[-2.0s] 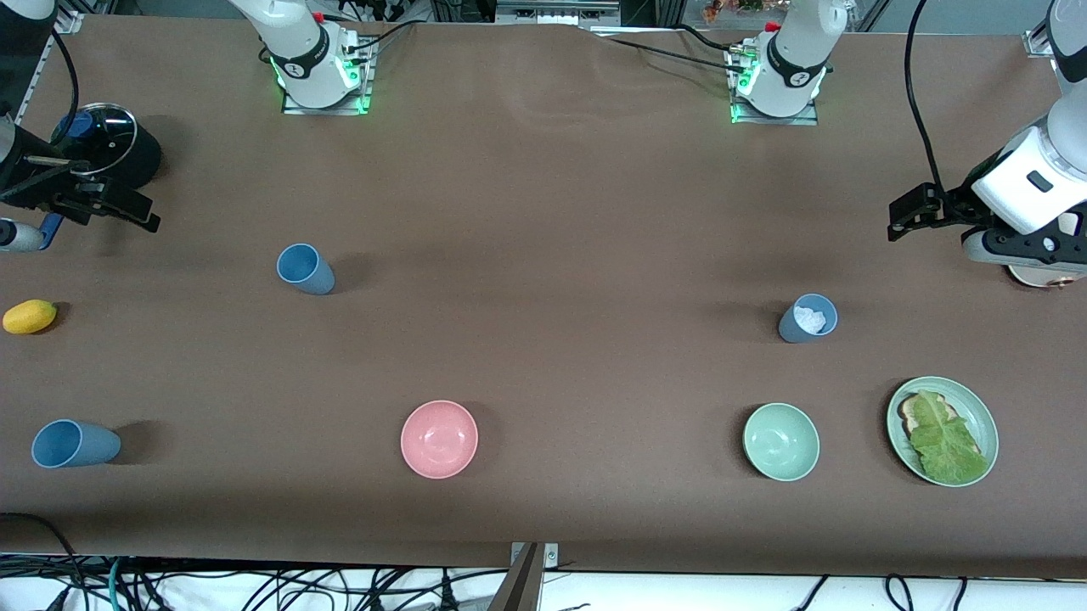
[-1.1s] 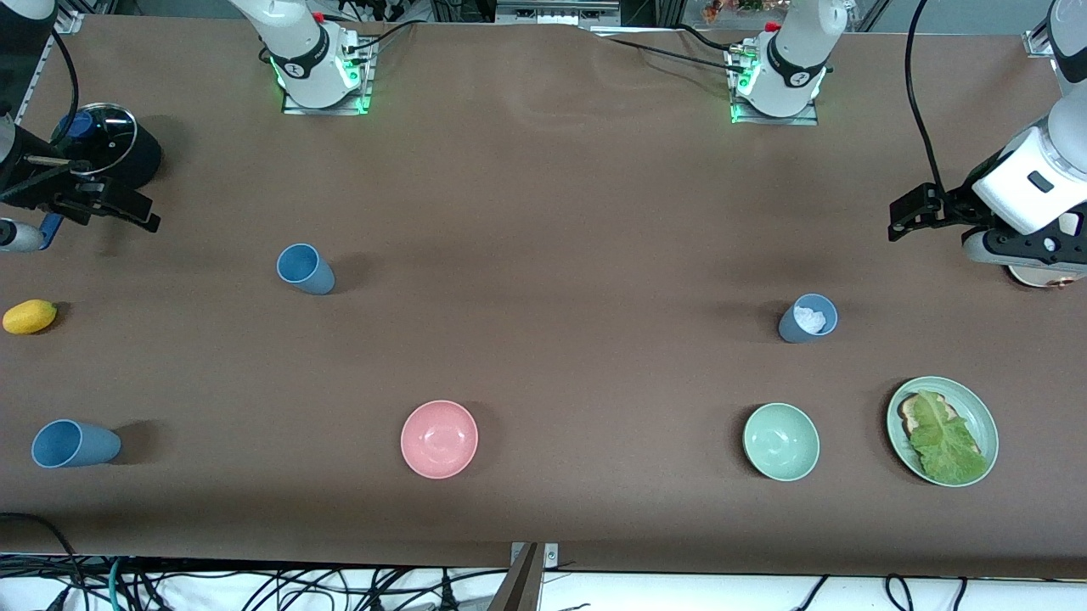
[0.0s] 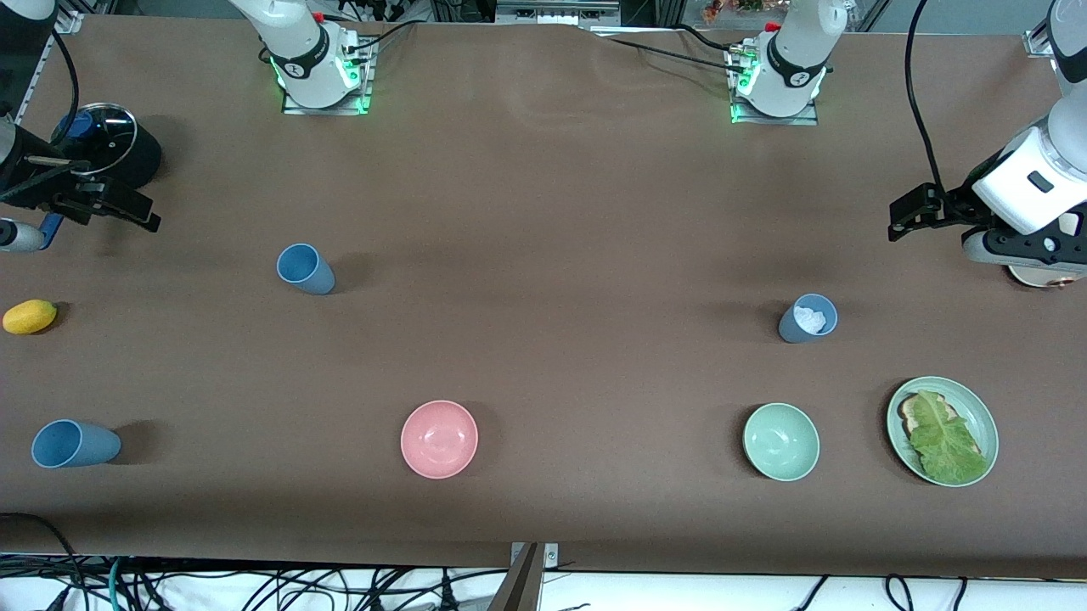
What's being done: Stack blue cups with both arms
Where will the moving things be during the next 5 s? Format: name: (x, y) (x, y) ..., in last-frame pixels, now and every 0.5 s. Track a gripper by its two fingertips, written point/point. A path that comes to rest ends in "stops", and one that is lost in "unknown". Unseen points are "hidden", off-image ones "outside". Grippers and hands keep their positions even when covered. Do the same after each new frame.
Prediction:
blue cup with white contents: (807, 317) (807, 317) (807, 317) (807, 317) (807, 317) (807, 317) (807, 317) (807, 317) (805, 323) (723, 305) (624, 283)
robot's left gripper: (893, 234)/(960, 241) (893, 234)/(960, 241) (893, 234)/(960, 241) (892, 234)/(959, 242) (889, 236)/(954, 244) (865, 258)/(924, 268) (825, 303)/(874, 313) (822, 318)/(853, 324) (831, 329)/(831, 329) (744, 311)/(745, 311) (631, 279)/(632, 279)
robot's right gripper: (92, 219)/(154, 226) (92, 219)/(154, 226) (92, 219)/(154, 226) (99, 225)/(162, 228) (133, 231)/(192, 232) (188, 262)/(239, 261) (212, 280)/(261, 276) (236, 285)/(283, 279) (245, 283)/(291, 277) (249, 281)/(294, 274) (268, 274)/(292, 270)

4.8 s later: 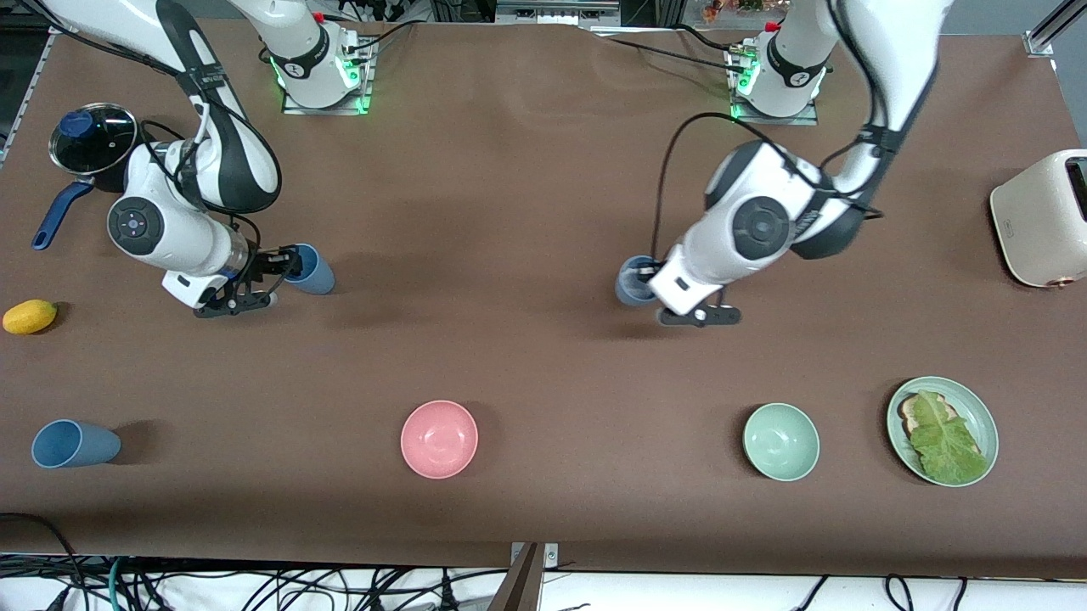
empty blue cup: (304, 268) (306, 269) (331, 278) (366, 285) (472, 284) (522, 280) (553, 275) (580, 271) (583, 270) stops
blue cup with white contents: (640, 282) (594, 285) stops
robot's left gripper: (657, 279)/(657, 279) (612, 283)/(612, 283) (595, 282)/(618, 282) (651, 272)/(704, 271) (744, 266)/(806, 269) (828, 246)/(896, 252) (896, 223)/(961, 230) (882, 222)/(949, 230) stops
robot's right gripper: (260, 277)/(295, 271) (278, 271)/(281, 270) (265, 280)/(267, 279) (343, 282)/(345, 282) (449, 279)/(452, 279) (528, 272)/(531, 273) (554, 263)/(557, 263) (558, 262)/(560, 262) (563, 258)/(565, 259) (557, 260)/(571, 264) (512, 261)/(560, 274)

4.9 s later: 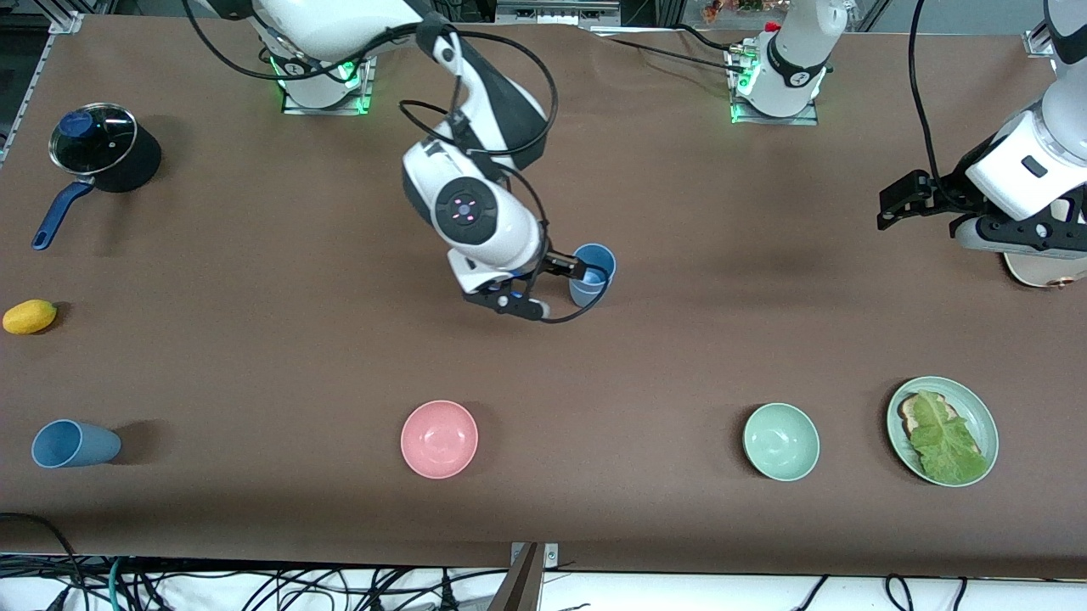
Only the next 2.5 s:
robot's right gripper: (527, 260)/(571, 272) (378, 277)/(432, 285) (246, 290)/(305, 295) (155, 256)/(215, 264) (54, 199)/(120, 207) (86, 194)/(150, 199)

